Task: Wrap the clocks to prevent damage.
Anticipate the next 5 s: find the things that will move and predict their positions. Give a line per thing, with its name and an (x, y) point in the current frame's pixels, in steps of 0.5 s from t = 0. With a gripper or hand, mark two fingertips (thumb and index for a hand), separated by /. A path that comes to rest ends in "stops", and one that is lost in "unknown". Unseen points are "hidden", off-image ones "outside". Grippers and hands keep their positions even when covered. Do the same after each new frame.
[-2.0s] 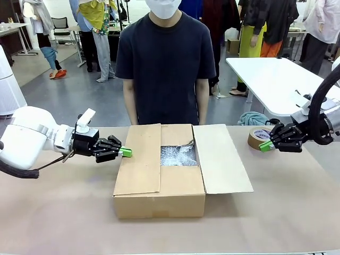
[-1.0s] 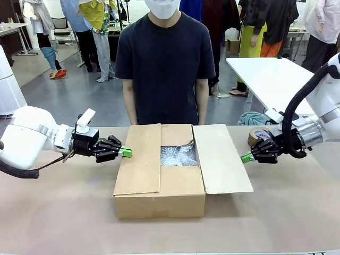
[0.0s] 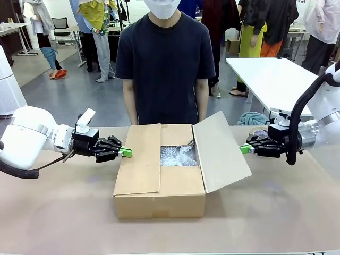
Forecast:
brown cardboard box: (175, 166) (174, 165) (171, 165) (166, 165) (160, 168) (160, 171) stops
roll of brown packing tape: (262, 139) hidden hidden hidden (262, 139) (262, 139) (262, 139) (262, 139) (262, 139) (244, 128) (203, 108)
hand on the right: outside outside outside outside outside outside (223, 126)/(230, 131) (245, 127)/(255, 131) (258, 129)/(270, 132) (240, 118)/(250, 123) (201, 93)/(203, 105)
robot's right gripper: (239, 151)/(239, 151) (228, 149)/(228, 149) (217, 148)/(217, 148) (209, 147)/(209, 147) (195, 149)/(195, 149) (187, 152)/(187, 152) stops

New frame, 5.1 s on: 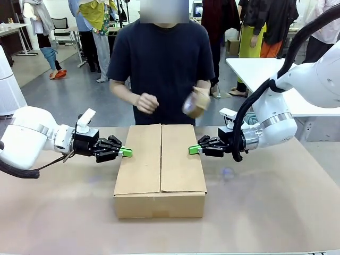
roll of brown packing tape: (195, 104) (152, 99) (155, 113) (158, 123) (160, 132) (160, 134) (161, 137) (161, 138) (160, 135) (158, 120) (159, 112)
hand on the left: (156, 101)/(158, 106) (148, 86)/(149, 94) (150, 107)/(154, 114) (156, 145)/(157, 151) (159, 178)/(159, 184) (157, 190)/(159, 197) (162, 195)/(162, 202) (169, 192)/(164, 201) (176, 189)/(166, 201) (177, 184)/(166, 206) (177, 184)/(166, 206)
hand on the right: (193, 88)/(193, 101) (155, 88)/(154, 97) (152, 95)/(157, 107) (155, 107)/(152, 116) (158, 117)/(148, 124) (158, 120)/(149, 124) (160, 123)/(150, 126) (160, 124)/(149, 127) (159, 122)/(148, 126) (158, 107)/(147, 115) (160, 99)/(151, 107)

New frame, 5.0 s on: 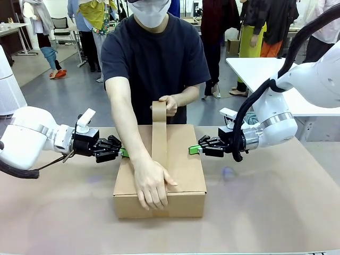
roll of brown packing tape: (159, 112) (160, 112) (159, 107) (161, 116) (168, 119) (187, 117) (206, 116) (256, 130) (260, 134) stops
hand on the left: (177, 184)/(166, 206) (177, 183)/(166, 206) (178, 183)/(166, 205) (179, 177)/(170, 196) (177, 160)/(174, 176) (172, 146)/(174, 158) (166, 132)/(173, 139) (163, 125)/(170, 133) (139, 130)/(139, 137) (130, 129)/(127, 136) (132, 125)/(129, 132)
hand on the right: (160, 99)/(151, 107) (157, 99)/(149, 108) (158, 98)/(151, 101) (160, 109)/(152, 110) (167, 112)/(161, 114) (184, 110)/(183, 115) (201, 109)/(205, 116) (248, 122)/(258, 123) (214, 127)/(223, 128) (194, 126)/(202, 126) (184, 119)/(191, 120)
robot's left gripper: (132, 154)/(132, 154) (132, 154)/(132, 154) (132, 154)/(132, 154) (132, 154)/(132, 154) (132, 154)/(132, 154) (132, 154)/(132, 154) (132, 154)/(132, 154) (132, 154)/(132, 154) (132, 154)/(132, 154) (121, 151)/(121, 151) (77, 122)/(77, 122)
robot's right gripper: (189, 151)/(189, 151) (189, 151)/(189, 151) (189, 151)/(189, 151) (189, 151)/(189, 151) (189, 151)/(189, 151) (189, 151)/(189, 151) (189, 151)/(189, 151) (189, 151)/(189, 151) (189, 151)/(189, 151) (197, 146)/(197, 146) (232, 106)/(232, 106)

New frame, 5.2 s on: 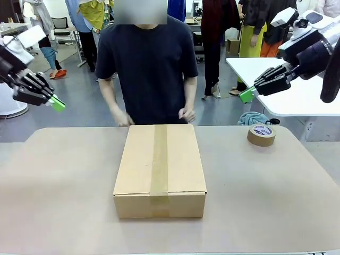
brown cardboard box: (160, 172) (160, 172) (158, 166) (176, 133) (202, 102) (234, 89) (259, 81) (282, 76) (297, 82) stops
hand on the left: (133, 123)/(129, 130) (132, 124)/(123, 146) (128, 120)/(122, 135) (142, 98)/(139, 112) (163, 78)/(164, 89) (200, 74)/(206, 82) (235, 72)/(244, 79) (265, 72)/(278, 77) (278, 76)/(287, 81) (281, 80)/(288, 88) (282, 82)/(289, 91)
hand on the right: (180, 117)/(186, 118) (193, 124)/(200, 147) (185, 117)/(195, 133) (193, 97)/(201, 110) (204, 76)/(211, 86) (220, 69)/(229, 75) (235, 65)/(244, 69) (250, 62)/(259, 66) (264, 65)/(270, 70) (265, 68)/(271, 74) (265, 69)/(271, 75)
robot's left gripper: (64, 110)/(64, 110) (60, 107)/(60, 107) (61, 107)/(61, 107) (60, 107)/(61, 107) (60, 107)/(61, 107) (52, 110)/(61, 99) (52, 110)/(61, 99) (49, 113)/(61, 99) (47, 113)/(60, 98) (38, 79)/(46, 73) (41, 87)/(45, 82)
robot's right gripper: (240, 100)/(241, 100) (243, 104)/(243, 104) (243, 102)/(243, 102) (243, 102)/(243, 102) (243, 102)/(243, 102) (252, 104)/(253, 107) (255, 106)/(261, 117) (255, 104)/(260, 113) (255, 102)/(260, 111) (279, 81)/(284, 83) (284, 90)/(287, 91)

